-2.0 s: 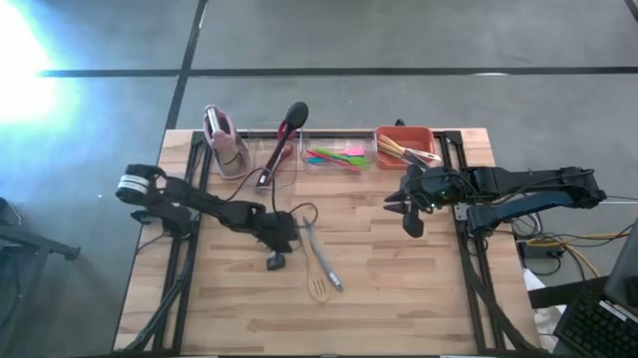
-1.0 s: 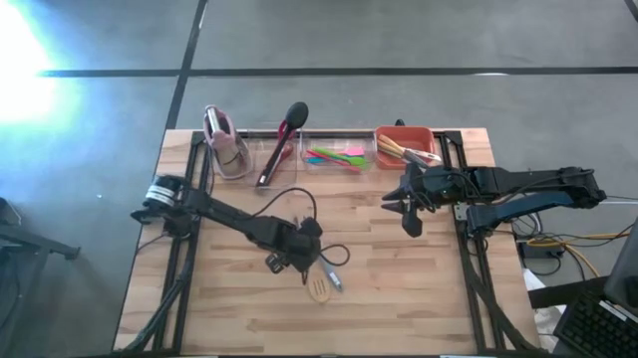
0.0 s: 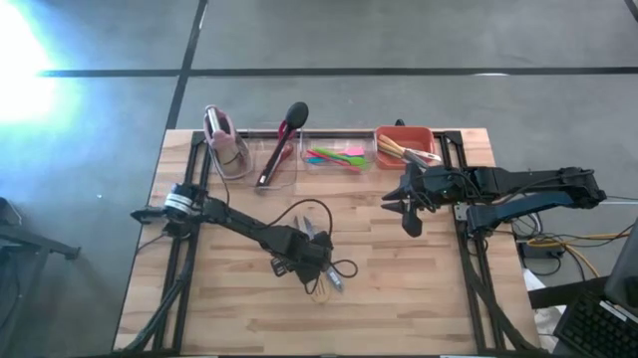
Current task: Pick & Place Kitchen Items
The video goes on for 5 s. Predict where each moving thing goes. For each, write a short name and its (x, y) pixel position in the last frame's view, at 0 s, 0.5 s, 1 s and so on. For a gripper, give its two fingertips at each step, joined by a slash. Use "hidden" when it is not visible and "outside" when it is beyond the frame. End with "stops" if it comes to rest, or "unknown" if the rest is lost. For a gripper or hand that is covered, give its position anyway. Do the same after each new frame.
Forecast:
wooden slotted spoon: (310, 263) (309, 261) (308, 253) (306, 246) (303, 216) (297, 153) (288, 114) (280, 123) (276, 131) (276, 140) (277, 144)
robot's left gripper: (315, 256)/(303, 262) (314, 258)/(306, 262) (313, 257)/(308, 260) (308, 256)/(303, 259) (321, 225)/(318, 231) (304, 140)/(307, 146) (286, 105)/(290, 109) (281, 120)/(285, 123) (275, 132)/(279, 135) (275, 136)/(279, 138) (277, 142)/(281, 144)

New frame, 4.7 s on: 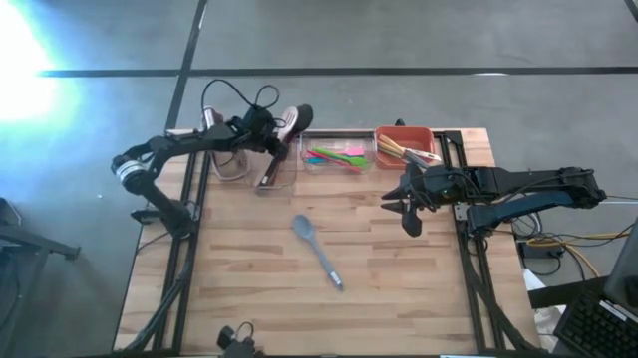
robot's left gripper: (276, 141)/(280, 143) (275, 140)/(283, 144) (280, 126)/(292, 133) (292, 153)/(302, 164) (309, 203)/(311, 222) (318, 234)/(306, 250) (310, 208)/(317, 225) (308, 217)/(323, 222) (308, 240)/(324, 237) (305, 246)/(322, 244) (302, 246)/(314, 244)
robot's right gripper: (381, 206)/(382, 199) (381, 206)/(382, 200) (381, 206)/(382, 200) (378, 208)/(379, 202) (378, 208)/(379, 203) (378, 208)/(378, 203) (378, 208)/(378, 203) (382, 199)/(383, 193) (393, 181)/(396, 176) stops

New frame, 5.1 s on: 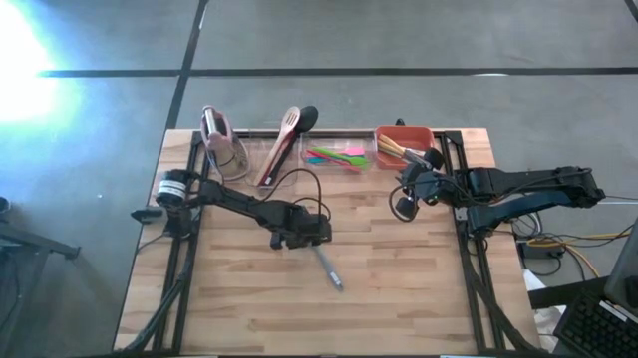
gray serving spoon: (318, 251) (313, 252) (300, 256) (301, 244) (301, 233) (290, 181) (279, 143) (276, 137) (280, 148) stops
robot's left gripper: (301, 248)/(311, 247) (297, 247)/(305, 247) (293, 248)/(297, 248) (299, 246)/(301, 247) (305, 228)/(308, 230) (292, 179)/(295, 181) (275, 124)/(278, 126) (280, 128)/(282, 130) (284, 139)/(286, 140) (280, 136)/(287, 141) (281, 124)/(290, 131)

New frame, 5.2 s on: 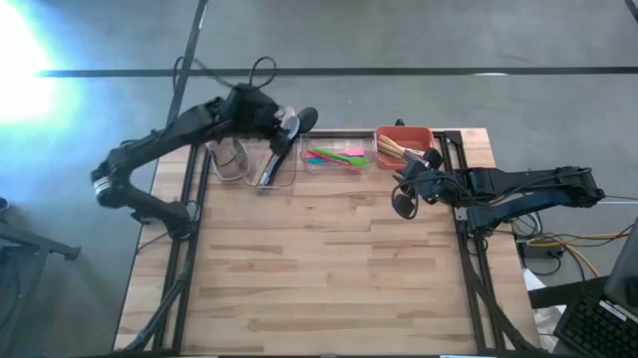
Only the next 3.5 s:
robot's left gripper: (281, 121)/(289, 129) (269, 149)/(274, 162) (262, 178)/(263, 191) (254, 192)/(254, 205) (252, 197)/(252, 210) stops
robot's right gripper: (393, 175)/(395, 172) (394, 181)/(396, 178) (403, 188)/(403, 186) (412, 194)/(412, 194) stops

